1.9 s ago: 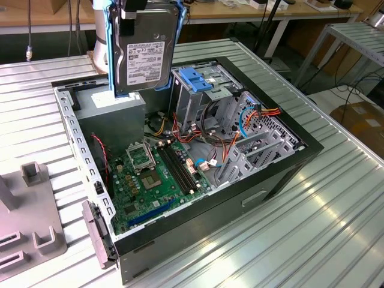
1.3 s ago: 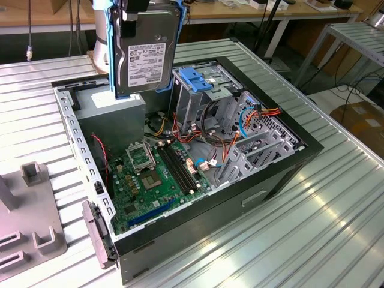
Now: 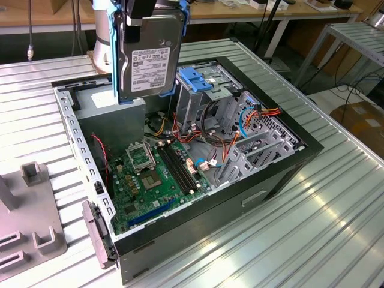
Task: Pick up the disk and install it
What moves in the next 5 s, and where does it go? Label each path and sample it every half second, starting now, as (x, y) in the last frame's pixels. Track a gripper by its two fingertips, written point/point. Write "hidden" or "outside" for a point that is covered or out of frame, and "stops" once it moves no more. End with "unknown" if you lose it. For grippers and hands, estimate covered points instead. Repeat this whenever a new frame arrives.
hard disk in blue caddy: (149, 55) (151, 57) (152, 59) (154, 61) (155, 61) (155, 62) (156, 62) (156, 63) (160, 66) (163, 68) (167, 69)
gripper: (127, 32)/(134, 42) (129, 34)/(136, 44) (131, 36)/(138, 46) (133, 37)/(140, 48) (135, 39)/(142, 49) (135, 39)/(143, 50) (135, 39)/(143, 50) (135, 39)/(143, 50) (139, 43)/(146, 53) (142, 45)/(150, 56) (146, 46)/(154, 57)

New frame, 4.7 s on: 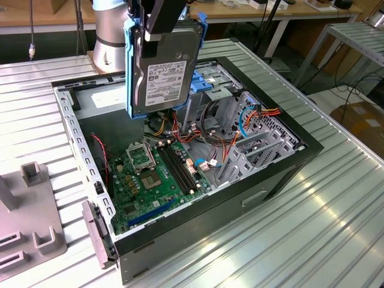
hard disk in blue caddy: (164, 69) (168, 69) (171, 68) (174, 69) (178, 71) (183, 76) (197, 79) (212, 81) (221, 84) (230, 89) (238, 94)
gripper: (143, 46)/(151, 56) (147, 46)/(155, 57) (151, 46)/(159, 56) (155, 46)/(163, 56) (159, 48)/(167, 58) (163, 52)/(172, 63) (178, 58)/(188, 69) (195, 57)/(205, 68) (206, 61)/(216, 72) (216, 67)/(226, 78) (224, 72)/(235, 83)

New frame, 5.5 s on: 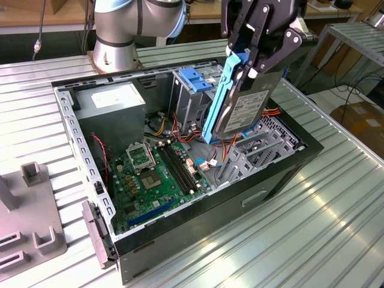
hard disk in blue caddy: (246, 98) (254, 99) (260, 99) (265, 98) (270, 98) (276, 97) (278, 98) (279, 101) (279, 103) (279, 105) (279, 108)
gripper: (233, 76)/(245, 87) (242, 76)/(254, 87) (250, 76)/(262, 87) (257, 76)/(269, 87) (262, 76)/(273, 87) (267, 76)/(279, 87) (271, 77)/(282, 87) (270, 79)/(281, 90) (271, 84)/(282, 94) (270, 86)/(281, 97) (270, 90)/(281, 101)

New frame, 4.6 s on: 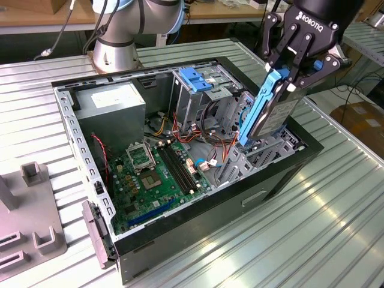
hard disk in blue caddy: (279, 106) (278, 108) (278, 110) (277, 111) (277, 112) (276, 112) (276, 114) (275, 115) (274, 117) (273, 119) (272, 121)
gripper: (270, 87)/(281, 97) (270, 90)/(281, 101) (270, 92)/(281, 103) (269, 94)/(280, 104) (269, 94)/(280, 105) (269, 95)/(279, 105) (268, 96)/(279, 106) (267, 98)/(278, 108) (266, 100)/(277, 110) (265, 102)/(275, 112) (264, 104)/(274, 114)

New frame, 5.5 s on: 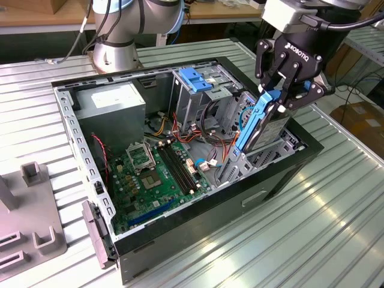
hard disk in blue caddy: (271, 122) (270, 124) (269, 126) (268, 128) (268, 129) (267, 131) (266, 132) (266, 133) stops
gripper: (263, 105)/(273, 116) (262, 107)/(272, 117) (260, 110)/(270, 120) (260, 112)/(269, 122) (258, 114)/(268, 124) (258, 115)/(267, 126) (257, 117)/(266, 127) stops

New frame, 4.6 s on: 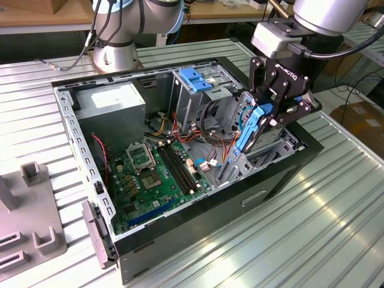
hard disk in blue caddy: (266, 133) (264, 136) (263, 138) (261, 141) (252, 156) (249, 160) stops
gripper: (257, 117)/(266, 128) (255, 120)/(265, 130) (253, 123)/(262, 133) (252, 126)/(261, 136) (248, 133)/(257, 143) (246, 133)/(257, 146) (250, 138)/(253, 141) stops

